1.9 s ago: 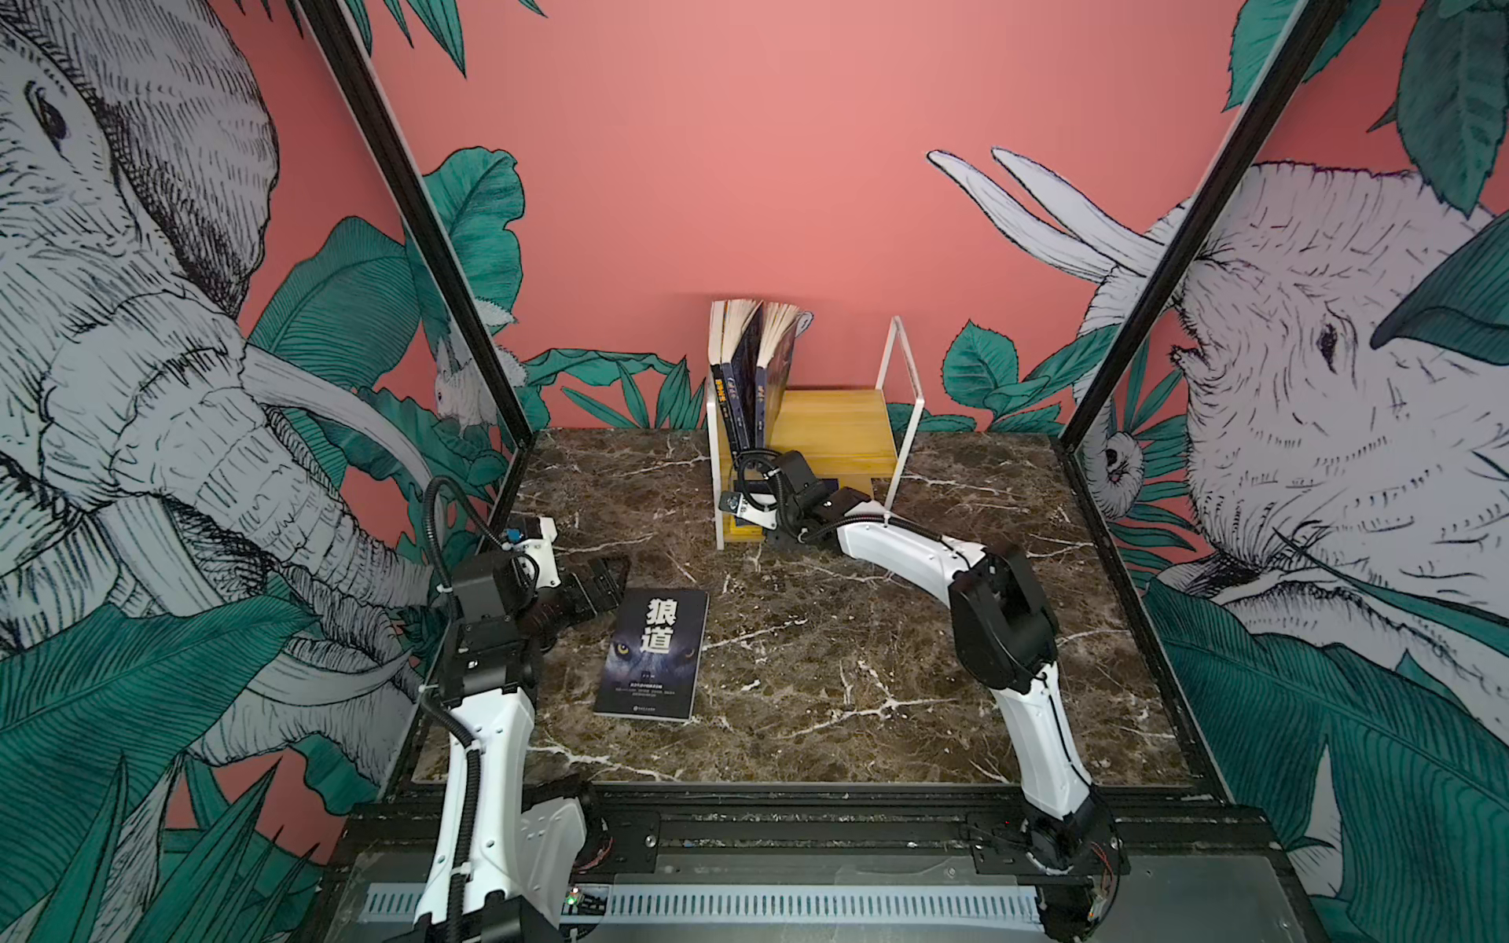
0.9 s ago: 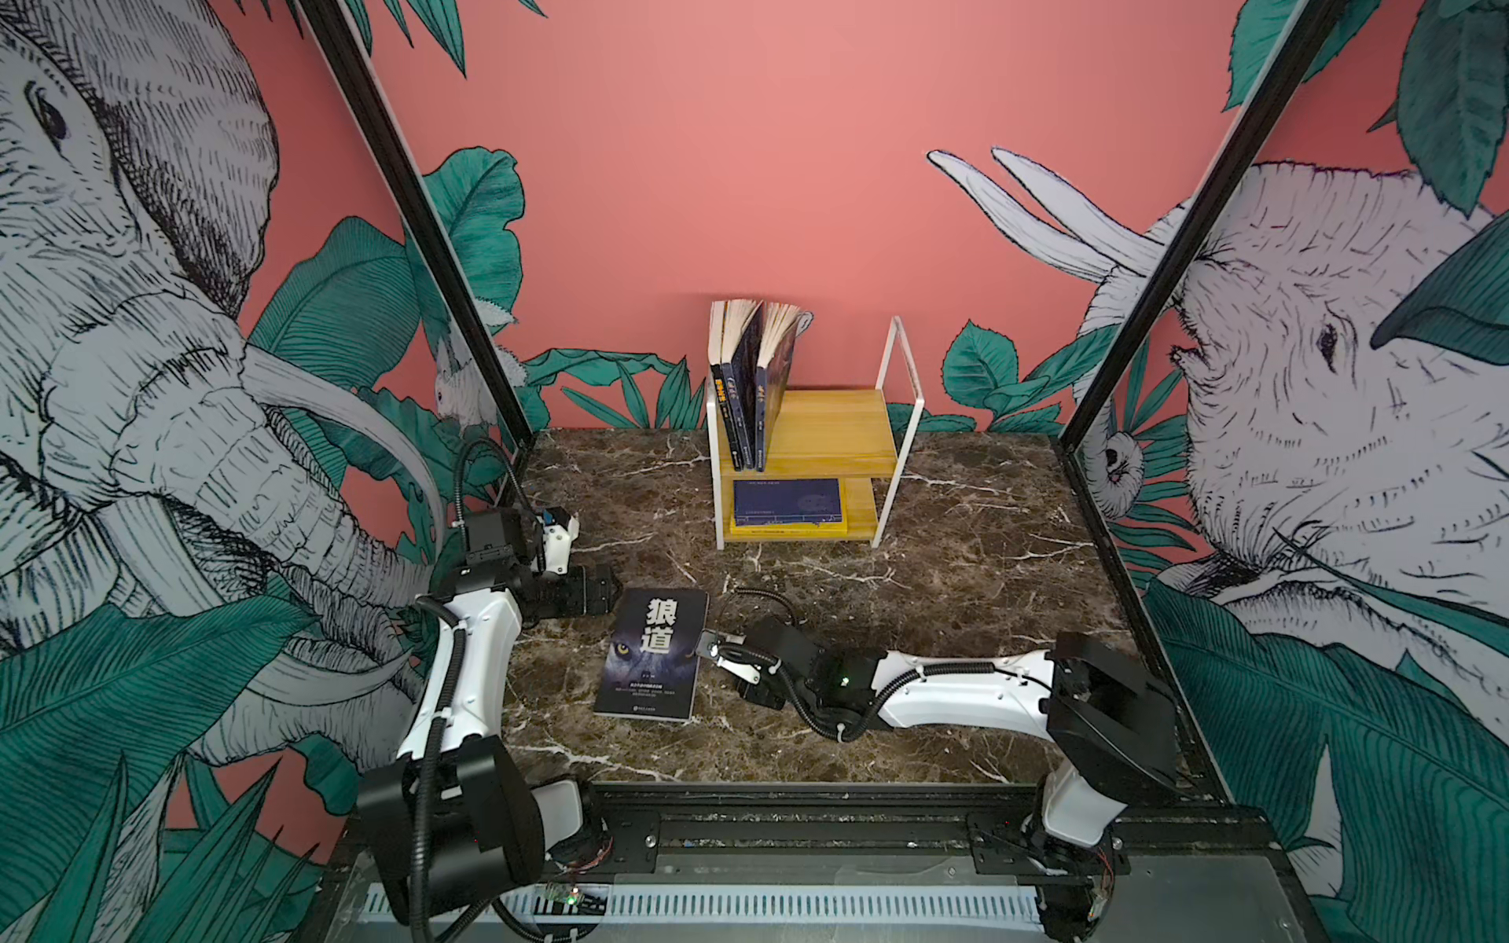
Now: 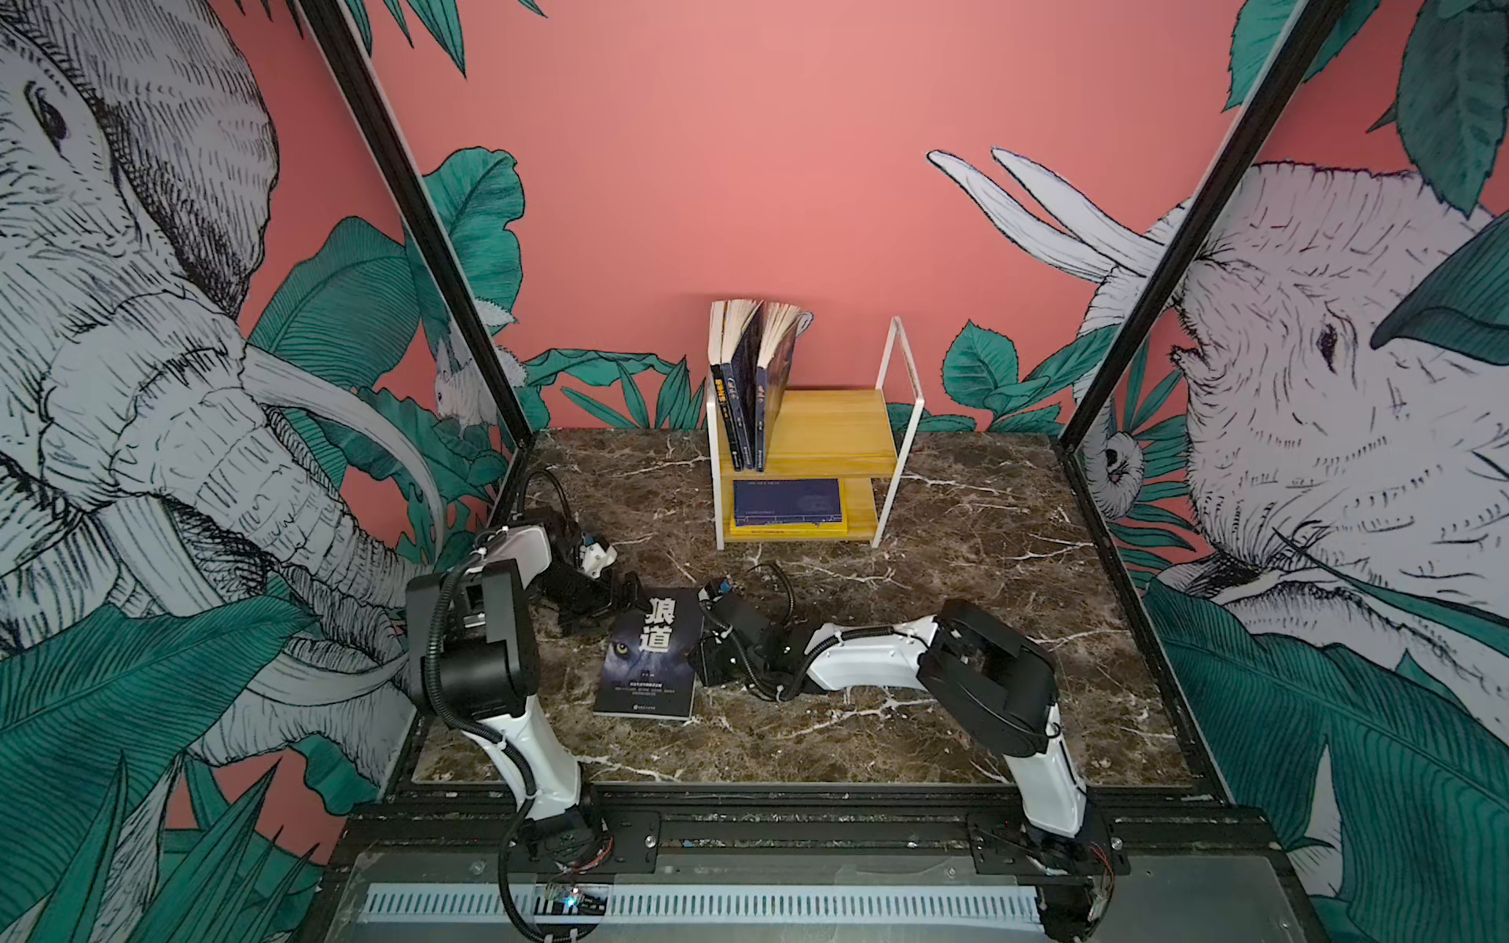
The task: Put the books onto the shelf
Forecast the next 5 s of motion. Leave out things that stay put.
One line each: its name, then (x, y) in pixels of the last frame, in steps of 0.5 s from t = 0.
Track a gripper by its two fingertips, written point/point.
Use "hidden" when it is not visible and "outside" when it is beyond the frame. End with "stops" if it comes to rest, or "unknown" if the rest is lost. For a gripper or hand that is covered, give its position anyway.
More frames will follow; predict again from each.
dark book with white Chinese title: (651, 651) (649, 646) (650, 641) (653, 639) (704, 645) (720, 637) (716, 619) (680, 595) (632, 577) (636, 581) (656, 589)
left gripper: (639, 589)/(627, 618) (652, 582)/(638, 608) (652, 575)/(639, 598) (648, 576)/(636, 598) (673, 598)/(661, 625) (688, 602)/(678, 625) (687, 589)/(681, 609) (653, 580)/(653, 598) (603, 579)/(608, 596) stops
right gripper: (693, 665)/(700, 637) (692, 662)/(700, 632) (694, 659)/(703, 628) (699, 654)/(709, 627) (742, 634)/(744, 612) (756, 631)/(756, 610) (756, 627)/(754, 605) (702, 622)/(710, 603) (608, 620)/(632, 602) (600, 614)/(622, 597) (644, 613)/(664, 601)

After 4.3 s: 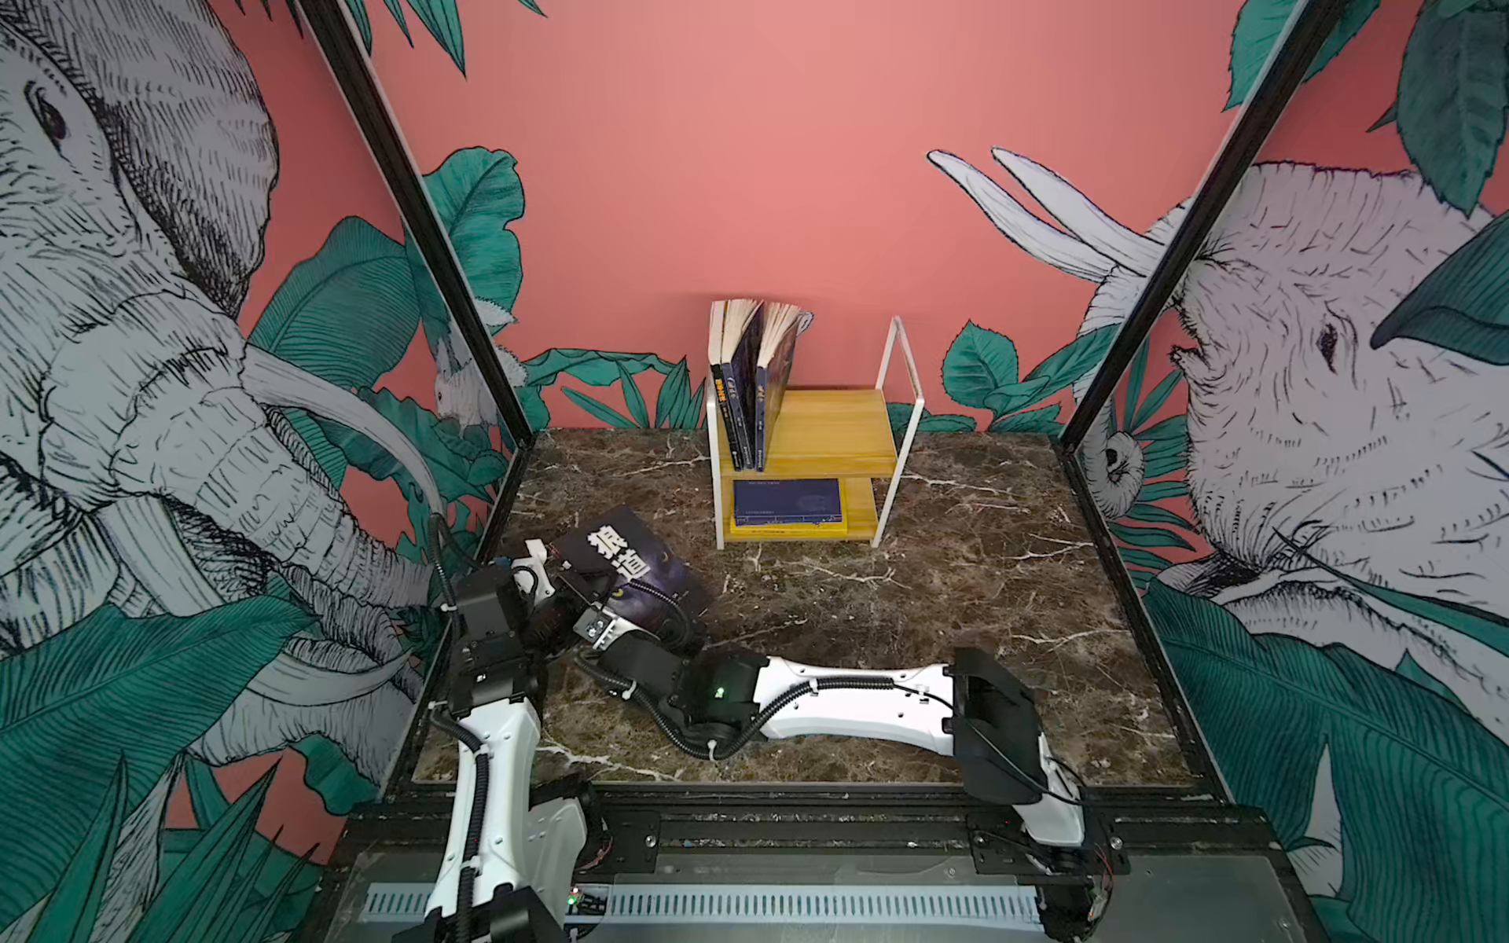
dark book with white Chinese title: (632, 575) (642, 589) (692, 579) (715, 579) (713, 589) (710, 599) (708, 596) (706, 590) (739, 553) (855, 402) (851, 377)
left gripper: (599, 578)/(604, 594) (601, 576)/(606, 592) (628, 549)/(622, 574) (646, 540)/(636, 568) (655, 547)/(647, 571) (663, 555)/(658, 575) (660, 553)/(655, 572) (653, 549)/(649, 568) (651, 536)/(633, 570) (649, 548)/(630, 593) (665, 592)/(641, 646)
right gripper: (587, 615)/(611, 596) (619, 611)/(640, 598) (702, 618)/(718, 607) (743, 628)/(757, 616) (747, 637)/(761, 624) (751, 646)/(765, 632) (732, 637)/(747, 624) (708, 623)/(722, 611) (730, 590)/(746, 580) (848, 444)/(864, 439) (846, 413)/(863, 410)

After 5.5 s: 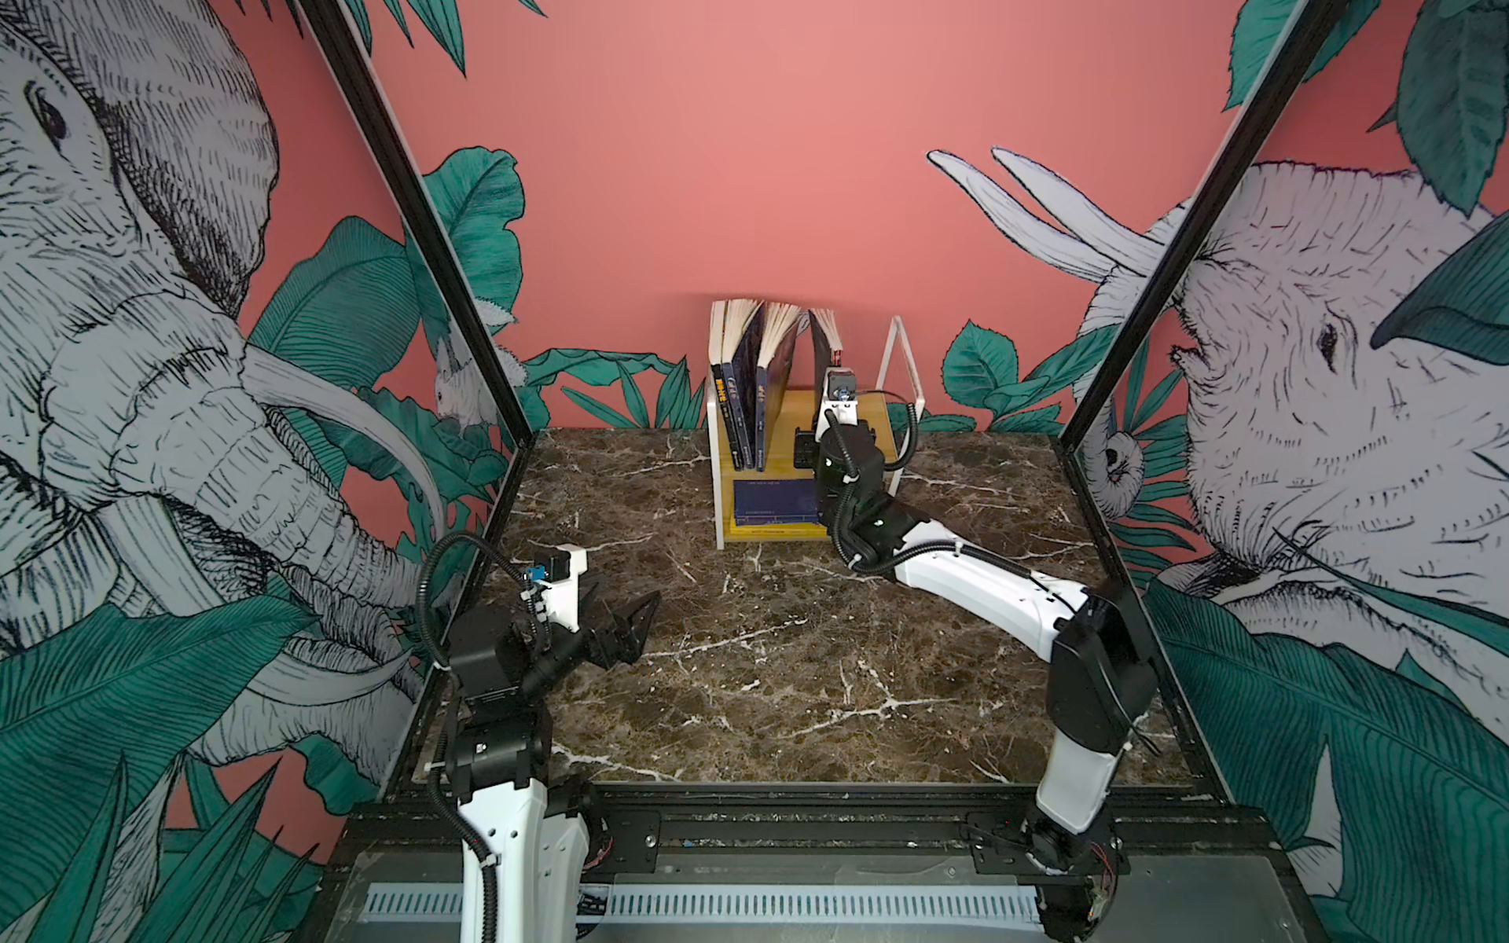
dark book with white Chinese title: (828, 382) (803, 380) (779, 381) stops
left gripper: (660, 592)/(637, 653) (660, 594)/(637, 655) (660, 594)/(637, 655) (660, 594)/(637, 655) (660, 594)/(637, 655) (657, 593)/(636, 655) (652, 590)/(633, 652) (641, 584)/(626, 639) (631, 578)/(621, 627) (648, 584)/(637, 629) (653, 574)/(645, 615)
right gripper: (823, 415)/(839, 415) (798, 419)/(814, 419) (777, 425)/(794, 422) (762, 429)/(781, 423) (758, 442)/(787, 432) (769, 462)/(802, 450) (807, 471)/(842, 461) (882, 530)/(914, 526) (952, 586)/(981, 588) stops

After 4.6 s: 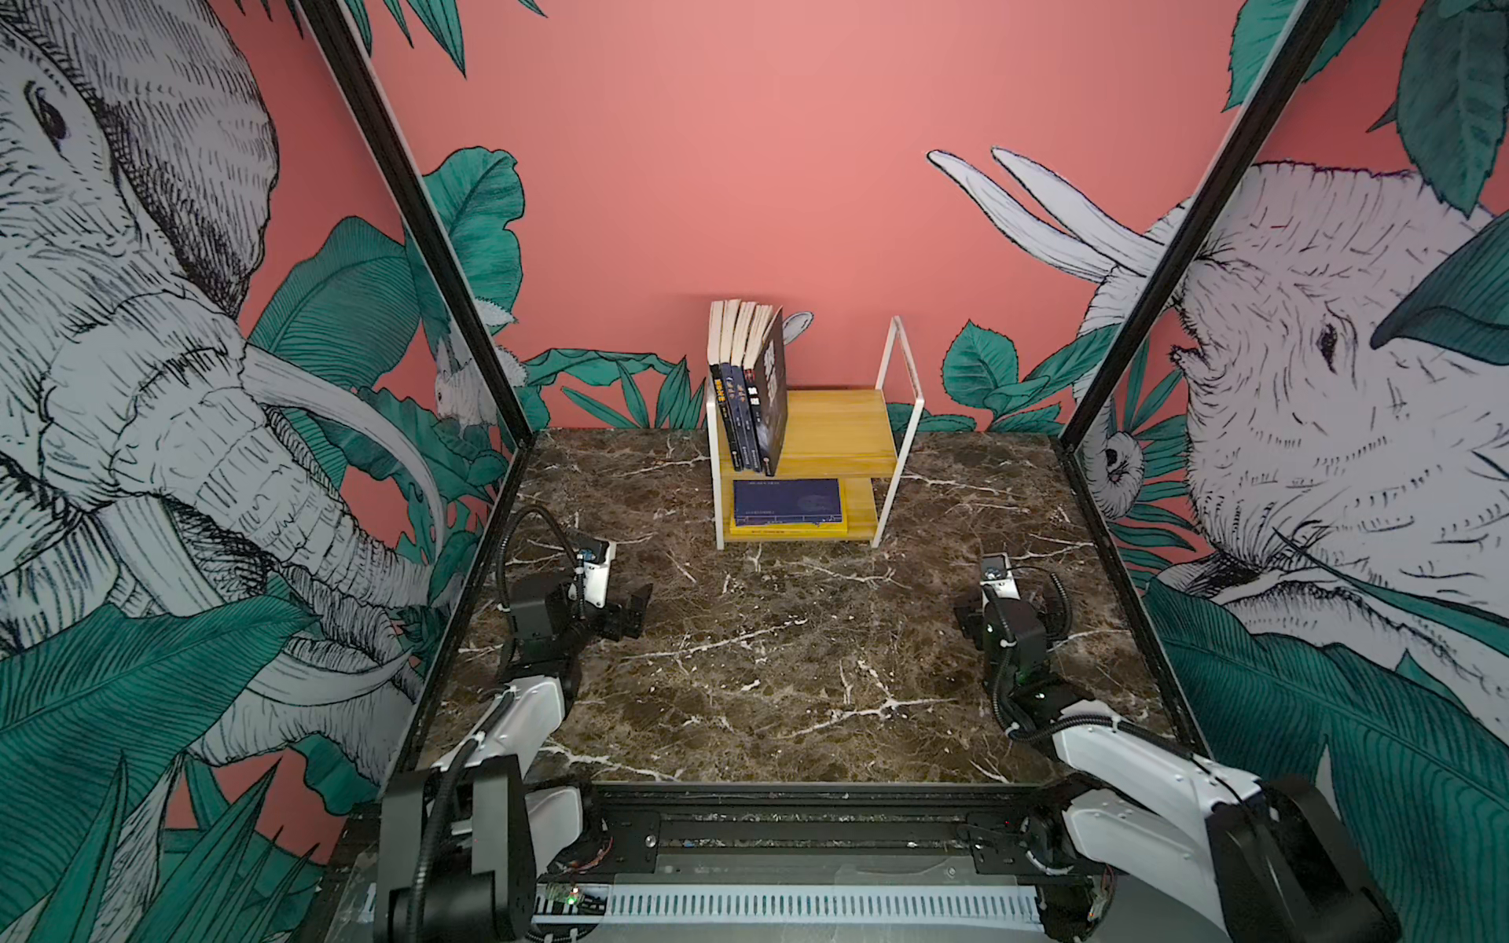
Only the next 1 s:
right gripper: (952, 606)/(976, 599) (955, 592)/(978, 587) (966, 578)/(988, 578)

